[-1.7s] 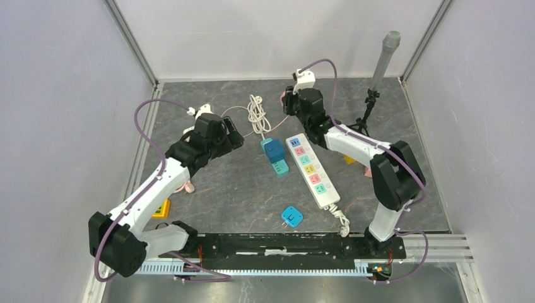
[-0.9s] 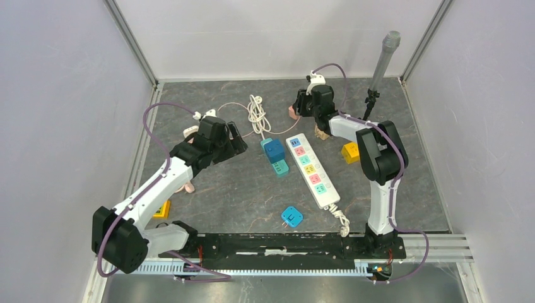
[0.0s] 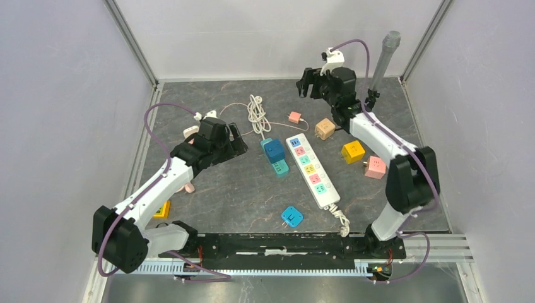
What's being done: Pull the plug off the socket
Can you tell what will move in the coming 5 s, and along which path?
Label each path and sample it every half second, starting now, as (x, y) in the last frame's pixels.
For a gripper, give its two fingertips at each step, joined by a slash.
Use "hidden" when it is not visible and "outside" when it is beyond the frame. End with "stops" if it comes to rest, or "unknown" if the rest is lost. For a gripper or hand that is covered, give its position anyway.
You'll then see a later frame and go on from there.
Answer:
dark blue cube plug: (274, 151) (274, 151) (274, 151) (272, 155) (270, 160) (269, 162) (268, 162) (268, 161) stops
teal power strip: (275, 157) (275, 157) (275, 157) (274, 162) (271, 168) stops
robot's left gripper: (227, 155)/(246, 147) (222, 158)/(243, 150) (222, 161)/(243, 152) (231, 156)/(249, 146) (241, 161)/(256, 154) (246, 159)/(258, 154) (251, 160)/(259, 157) stops
robot's right gripper: (297, 84)/(316, 81) (278, 145)/(297, 134) (267, 155)/(284, 144) (267, 155)/(280, 148) (263, 166)/(275, 157) stops

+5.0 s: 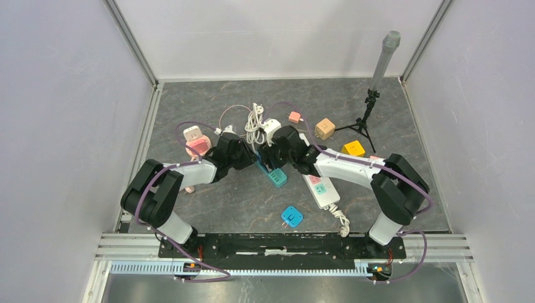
dark blue cube plug: (268, 157) (272, 148) (275, 143) (269, 146) (272, 148) (276, 146) (280, 145) (280, 145) (280, 145) (280, 145) hidden
round pink socket: (198, 147) (198, 147) (198, 147) hidden hidden hidden (198, 147) (199, 147) (210, 148) (223, 158) (224, 160)
white plug adapter: (192, 133) (192, 133) (192, 133) (192, 133) (192, 133) hidden hidden hidden (211, 133) (227, 143) (229, 146)
flat pink plug: (197, 146) (197, 146) (197, 146) hidden hidden hidden (197, 146) (198, 146) (207, 147) (218, 156) (221, 157)
robot's left gripper: (252, 161)/(257, 158) (252, 161)/(257, 158) (234, 159)/(252, 150) (216, 161)/(236, 150) (213, 163)/(233, 152) (199, 153)/(218, 139) (183, 145)/(199, 131) (188, 151)/(202, 138) (198, 144)/(203, 138) (215, 152)/(220, 148) (209, 155)/(219, 149)
robot's right gripper: (262, 162)/(274, 153) (264, 149)/(277, 141) (272, 143)/(285, 138) (263, 146)/(275, 142) (265, 143)/(281, 139) (277, 147)/(294, 142) (287, 153)/(297, 149) (289, 162)/(298, 157) (291, 162)/(299, 157) (287, 164)/(295, 160) (240, 155)/(252, 146)

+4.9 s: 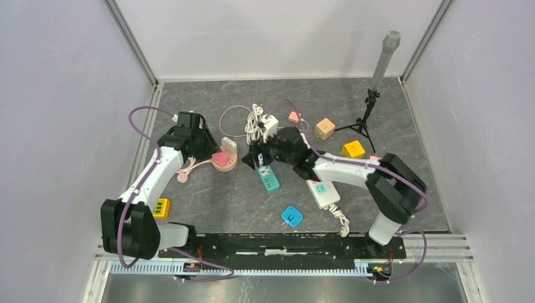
round pink socket: (224, 160) (224, 160) (228, 166) (233, 174) stops
white plug adapter: (229, 146) (229, 145) (234, 152) (241, 161) (242, 162) (242, 162) (242, 162) (241, 161) stops
flat pink plug: (221, 157) (220, 157) (224, 163) (229, 171) stops
robot's left gripper: (211, 155)/(220, 150) (200, 157)/(214, 148) (204, 161)/(219, 152) (209, 166)/(223, 158) (214, 173)/(220, 170) (218, 177)/(223, 174) (218, 185)/(221, 183) (218, 179)/(222, 177) (220, 180)/(223, 178) (218, 181)/(221, 179) (216, 186)/(220, 183)
robot's right gripper: (243, 158)/(255, 148) (230, 148)/(237, 144) (239, 157)/(242, 156) (243, 169)/(251, 166) (240, 161)/(247, 158) (235, 164)/(240, 160) (235, 163)/(240, 159) (235, 162)/(239, 159) (238, 160)/(239, 159) (236, 155)/(238, 153) (237, 161)/(239, 160)

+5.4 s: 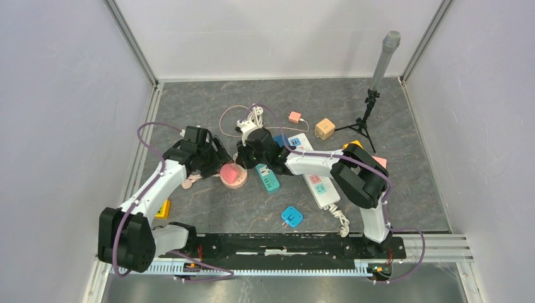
white plug adapter: (239, 160) (239, 160) (239, 161) (240, 161) (242, 161) (244, 161) (246, 162) (246, 162) (242, 154) (248, 145) (268, 154)
robot's left gripper: (218, 171)/(233, 161) (217, 178)/(234, 167) (219, 181)/(235, 171) (220, 181)/(235, 172) (221, 181)/(236, 171) (223, 179)/(238, 170) (225, 178)/(240, 168) (225, 178)/(240, 168) (225, 178)/(240, 168) (224, 177)/(239, 168) (222, 170)/(238, 161)
robot's right gripper: (238, 160)/(240, 159) (238, 160)/(240, 159) (236, 163)/(238, 161) (237, 163)/(240, 161) (238, 163)/(240, 161) (242, 162)/(244, 161) (244, 161)/(246, 160) (245, 160)/(247, 159) (243, 158)/(245, 158) (246, 146)/(247, 146) (268, 145)/(270, 145)

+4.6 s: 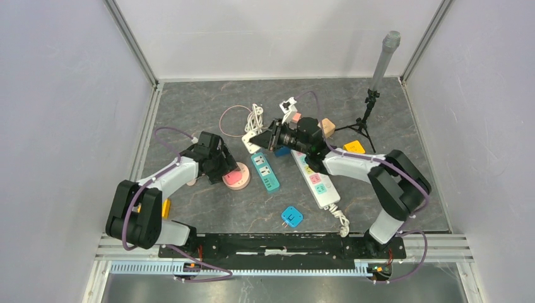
white plug adapter: (251, 142) (274, 159) (282, 173) (284, 176) stops
robot's left gripper: (223, 178)/(238, 169) (220, 166)/(238, 156) (214, 168)/(233, 157) (210, 175)/(230, 164) (209, 174)/(229, 164) (215, 177)/(224, 172) (220, 180)/(225, 177) (221, 181)/(227, 178) (221, 181)/(226, 178) (214, 171)/(231, 161) (222, 174)/(243, 166)
robot's right gripper: (251, 140)/(252, 140) (274, 154)/(276, 153) (282, 173)/(284, 172) (281, 173)/(294, 170) (283, 161)/(296, 158) (249, 172)/(256, 168) (236, 162)/(243, 160) (235, 168)/(241, 166) (232, 169)/(235, 168) (248, 162)/(254, 160) (251, 165)/(255, 164)

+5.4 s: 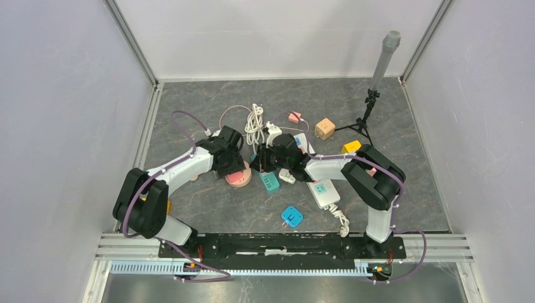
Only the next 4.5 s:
flat pink plug: (235, 174) (232, 179) (231, 180) (229, 181) (228, 181) (226, 181) (224, 182) (225, 182) (228, 180) (232, 178)
robot's left gripper: (226, 176)/(241, 170) (224, 180)/(239, 175) (223, 180)/(235, 175) (213, 180)/(233, 171) (219, 174)/(239, 168) (219, 177)/(232, 173) (207, 188)/(225, 182) (219, 183)/(227, 180) (227, 179)/(231, 178) (225, 178)/(236, 174)
robot's right gripper: (250, 166)/(255, 164) (244, 171)/(248, 169) (245, 173)/(248, 172) (245, 174)/(248, 173) (244, 174)/(247, 173) (244, 173)/(246, 172) (243, 173)/(246, 172) (241, 174)/(245, 172) (240, 175)/(249, 170) (239, 176)/(251, 169)

